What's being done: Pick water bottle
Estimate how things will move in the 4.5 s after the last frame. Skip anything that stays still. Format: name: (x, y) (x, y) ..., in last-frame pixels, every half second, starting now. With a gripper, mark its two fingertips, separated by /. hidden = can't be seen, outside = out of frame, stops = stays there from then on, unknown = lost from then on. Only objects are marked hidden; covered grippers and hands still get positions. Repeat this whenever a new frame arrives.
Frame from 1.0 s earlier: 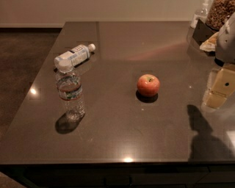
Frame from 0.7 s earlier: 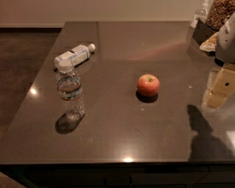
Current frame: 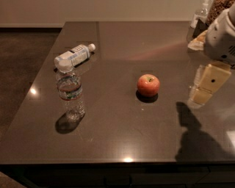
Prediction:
clear water bottle with green and red label: (70, 91) (70, 91) (70, 91) (70, 91) (70, 91) (70, 91) (70, 89) (70, 88) (72, 80) (74, 68)
robot gripper with tan fingers: (193, 106)/(189, 46) (161, 102)/(159, 46) (133, 102)/(132, 48) (108, 109)/(109, 54) (86, 112)/(92, 56) (72, 110)/(81, 58) (67, 103)/(75, 65) (63, 96)/(69, 71) (62, 87)/(68, 66) (65, 75)/(70, 54)

